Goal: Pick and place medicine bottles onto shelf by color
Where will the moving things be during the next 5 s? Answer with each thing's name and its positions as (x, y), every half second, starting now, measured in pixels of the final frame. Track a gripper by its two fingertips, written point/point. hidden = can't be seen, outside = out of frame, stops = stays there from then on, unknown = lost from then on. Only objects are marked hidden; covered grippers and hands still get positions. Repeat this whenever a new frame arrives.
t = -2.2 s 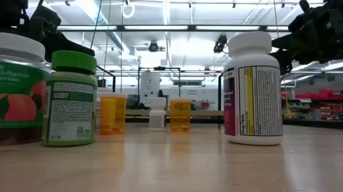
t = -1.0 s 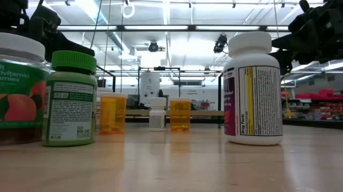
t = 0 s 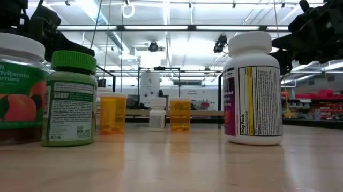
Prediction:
robot's left gripper: (95, 55)/(95, 54) (95, 55)/(95, 54) (95, 55)/(95, 54) (95, 53)/(95, 51) (96, 28)/(96, 26) (101, 34)/(101, 34) (94, 48)/(91, 43) (84, 68)/(78, 63) (85, 83)/(73, 79) (83, 97)/(67, 97) (79, 105)/(66, 106)
robot's right gripper: (269, 45)/(256, 59) (269, 45)/(256, 59) (269, 45)/(256, 59) (269, 45)/(256, 59) (269, 45)/(256, 59) (269, 44)/(256, 58) (268, 42)/(256, 57) (268, 42)/(256, 57) (268, 41)/(256, 55) (268, 38)/(255, 53) (268, 37)/(255, 52)

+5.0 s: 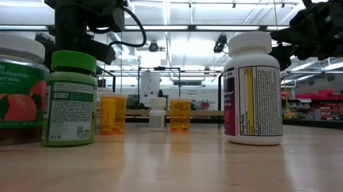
small white medicine bottle: hidden hidden (120, 76) (122, 85) (123, 94) stops
robot's left gripper: (79, 105)/(66, 106) (81, 88)/(71, 87) (119, 76)/(117, 77) (138, 84)/(137, 86) (125, 92)/(124, 94) (124, 91)/(122, 93) (129, 76)/(128, 77) (140, 45)/(136, 37) (186, 30)/(183, 16) (233, 30)/(241, 0) (252, 48)/(268, 25)

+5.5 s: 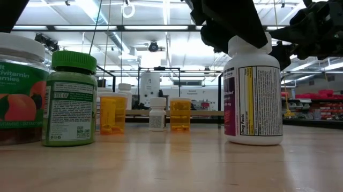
large white bottle with purple label: (253, 89) (240, 75) (194, 46) (145, 73) (128, 87) (125, 87) (117, 86) (117, 87) stops
robot's left gripper: (247, 61)/(258, 46) (234, 49)/(240, 41) (193, 26)/(198, 21) (141, 59)/(148, 58) (127, 72)/(136, 72) (123, 74)/(131, 74) (117, 70)/(126, 70) (116, 67)/(125, 69) (124, 54)/(133, 55) (105, 28)/(103, 2) (68, 16)/outside

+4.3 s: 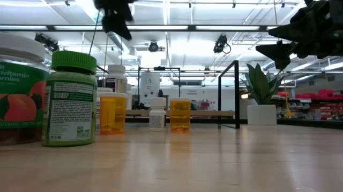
gummy vitamin jar with green fruit label: (13, 89) (13, 89) (13, 89) (13, 89) (14, 89) (30, 64) (82, 30) (133, 29) (147, 46) (152, 66) (152, 84)
robot's left gripper: (131, 40)/(133, 25) (85, 15)/outside (43, 23)/(23, 1) (28, 62)/(2, 45) (23, 88)/outside (35, 71)/(16, 63) (81, 36)/(75, 22) (133, 29)/(133, 20) (152, 50)/(154, 45) (161, 62)/(162, 60) (149, 82)/(151, 80)

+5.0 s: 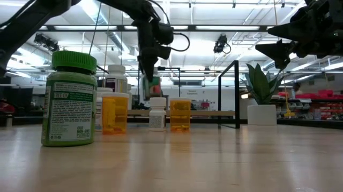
gummy vitamin jar with green fruit label: (152, 84) (150, 85) (157, 84) (161, 83) (165, 82) (153, 88) (152, 91) (152, 91) (152, 91) (147, 91) (146, 91)
robot's left gripper: (149, 82)/(151, 80) (147, 84)/(148, 82) (154, 84)/(157, 81) (164, 82)/(167, 78) (162, 82)/(165, 79) (148, 87)/(152, 85) (147, 87)/(150, 86) (161, 70)/(166, 69) (163, 83)/(167, 87) (156, 84)/(160, 88) (168, 63)/(172, 65)

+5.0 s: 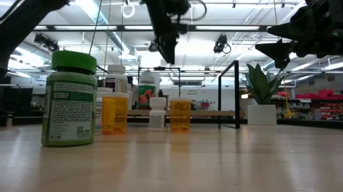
robot's left gripper: (168, 63)/(172, 65) (161, 20)/(161, 8) (141, 2)/outside outside outside outside outside (26, 8)/outside outside outside outside

